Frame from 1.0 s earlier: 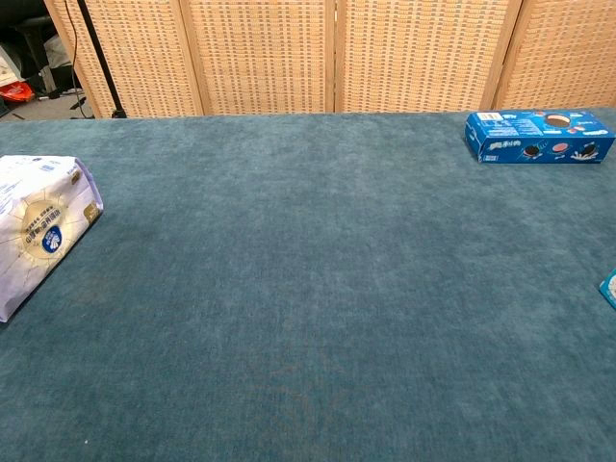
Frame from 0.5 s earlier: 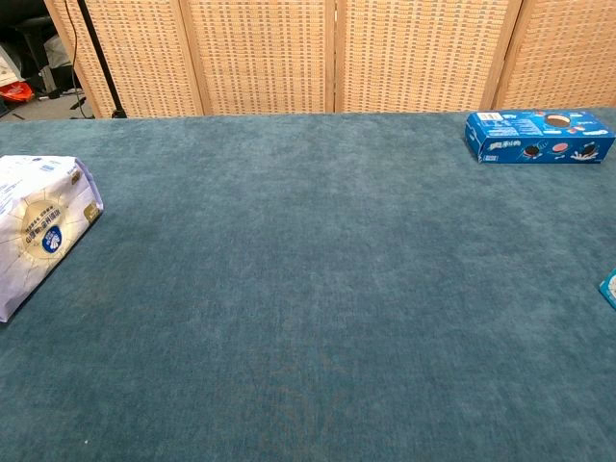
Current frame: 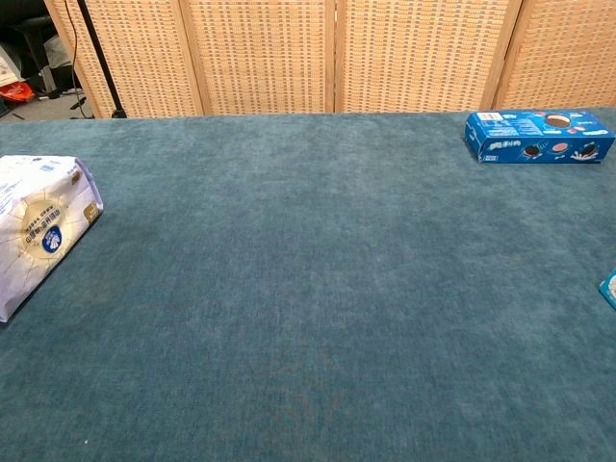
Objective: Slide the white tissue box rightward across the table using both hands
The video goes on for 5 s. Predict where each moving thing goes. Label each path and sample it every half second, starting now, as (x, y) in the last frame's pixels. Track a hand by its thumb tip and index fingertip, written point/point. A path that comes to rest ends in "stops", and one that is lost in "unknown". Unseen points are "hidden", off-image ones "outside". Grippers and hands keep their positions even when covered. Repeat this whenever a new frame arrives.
white tissue pack: (31, 226) (31, 226) (52, 223) (107, 214) (173, 208) (237, 203) (298, 205) (366, 205) (382, 207) stops
left robot hand: outside outside outside (40, 174)/(89, 157) (104, 171)/(146, 154) (175, 163)/(213, 147) (246, 165)/(275, 150) (313, 157)/(335, 141) (320, 145)/(337, 126) (225, 122)/(213, 50) outside

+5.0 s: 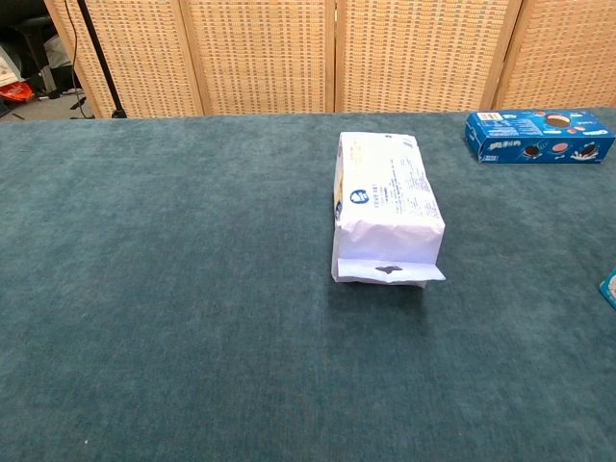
white tissue pack: (385, 208) (385, 208) (385, 208) (398, 205) (427, 200) (461, 190) (512, 194) (555, 187) (587, 183) (604, 184) (606, 189)
right robot hand: outside (486, 91)/(427, 130) (312, 153)/(288, 199) (312, 175)/(310, 212) (376, 193)/(383, 217) (430, 189)/(437, 210) (471, 193)/(478, 214) (517, 180)/(522, 200) (565, 171)/(572, 193) (599, 173)/(611, 195) (586, 151)/(596, 177)

